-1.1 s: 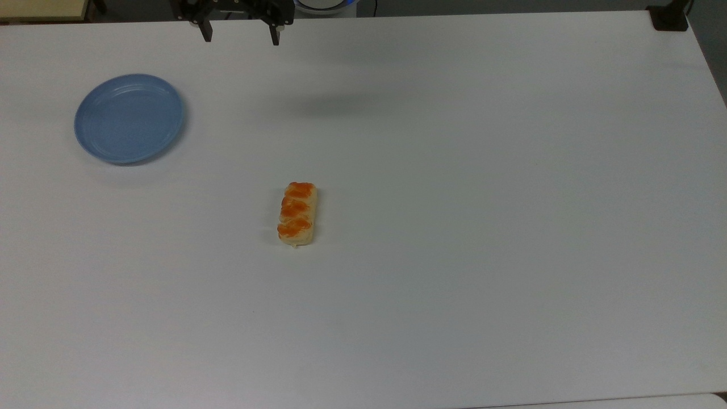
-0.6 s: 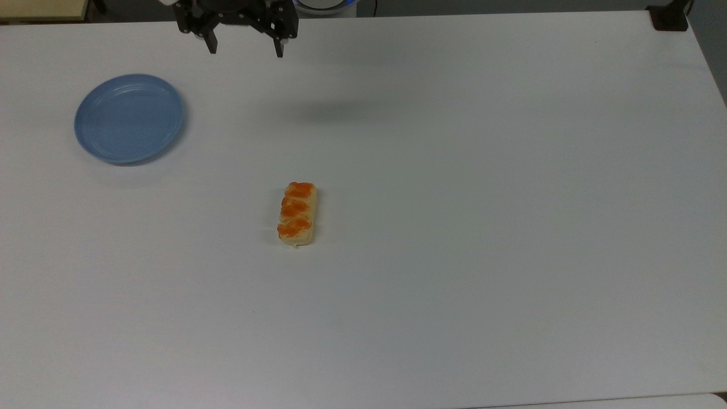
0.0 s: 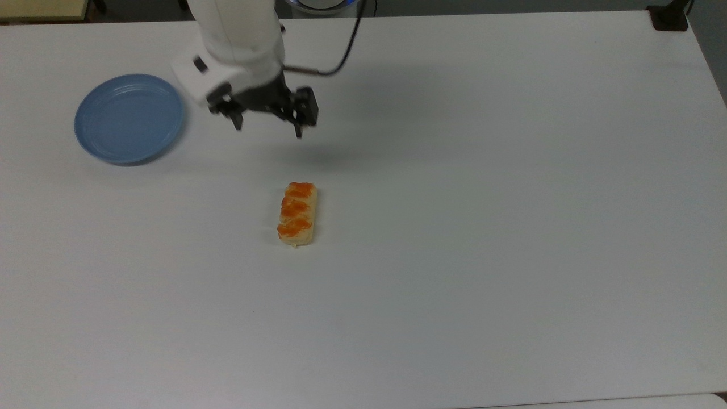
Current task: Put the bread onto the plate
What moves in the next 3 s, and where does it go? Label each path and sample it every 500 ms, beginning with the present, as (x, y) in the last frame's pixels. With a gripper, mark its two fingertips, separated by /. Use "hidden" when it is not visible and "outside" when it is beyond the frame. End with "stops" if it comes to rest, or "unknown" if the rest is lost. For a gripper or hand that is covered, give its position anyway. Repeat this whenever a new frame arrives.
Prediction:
golden bread loaf: (298, 214) (298, 214) (295, 210) (251, 145) (166, 128) (146, 120) (143, 117)
gripper: (244, 128)/(299, 135) (282, 205)/(330, 214) (290, 218)/(315, 222) (240, 147)/(262, 146) (159, 130)/(180, 130) (125, 119)/(161, 119) (112, 107)/(163, 115)

